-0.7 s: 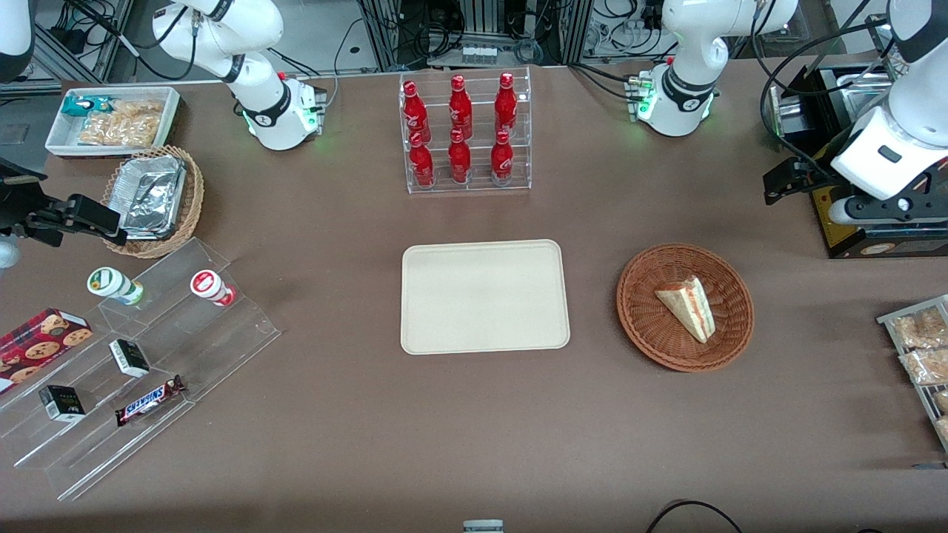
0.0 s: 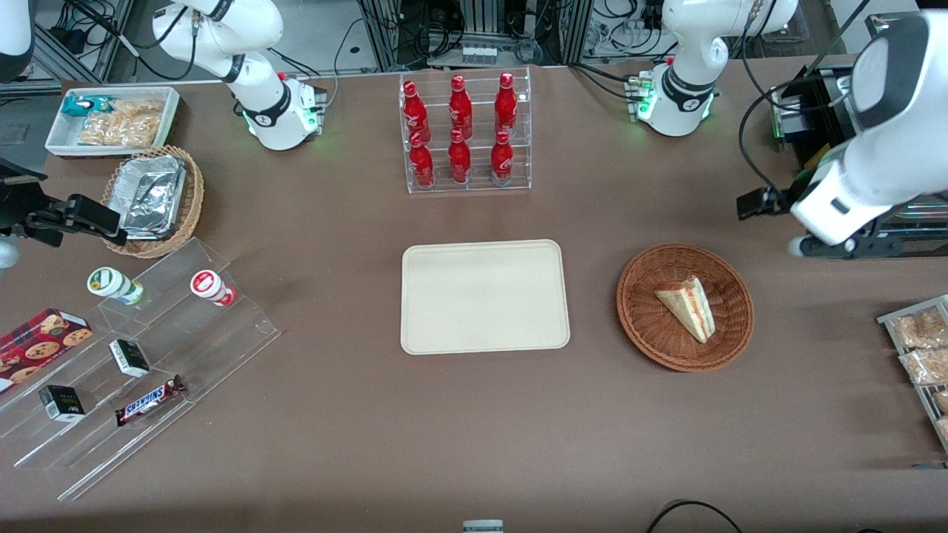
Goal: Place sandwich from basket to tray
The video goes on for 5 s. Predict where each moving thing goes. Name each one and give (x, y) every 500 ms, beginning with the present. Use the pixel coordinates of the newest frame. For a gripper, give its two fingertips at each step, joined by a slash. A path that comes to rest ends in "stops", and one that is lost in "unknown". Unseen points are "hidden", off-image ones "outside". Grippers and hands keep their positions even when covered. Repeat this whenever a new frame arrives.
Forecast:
triangular sandwich: (687, 308) (687, 308) (687, 308) (687, 308) (689, 312) (673, 313) (610, 305) (538, 301) (496, 291) (482, 288) (481, 290)
gripper: (742, 215)/(797, 214) (705, 268)/(751, 267) (687, 288)/(724, 272) (680, 303)/(707, 277) (678, 307)/(693, 290) (684, 302)/(692, 298) (611, 287)/(618, 286) (534, 281)/(540, 280) (483, 271)/(490, 271) (480, 274)/(487, 273) (463, 282)/(496, 278)

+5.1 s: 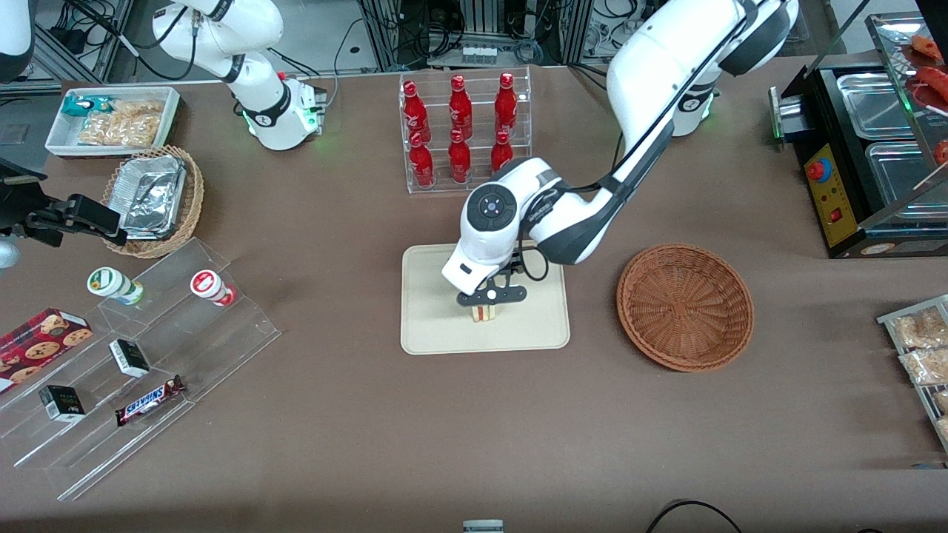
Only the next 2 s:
gripper: (465, 280)/(505, 276) (511, 285)/(556, 277) (583, 299)/(629, 284) (645, 267)/(695, 255) (720, 223)/(777, 220)

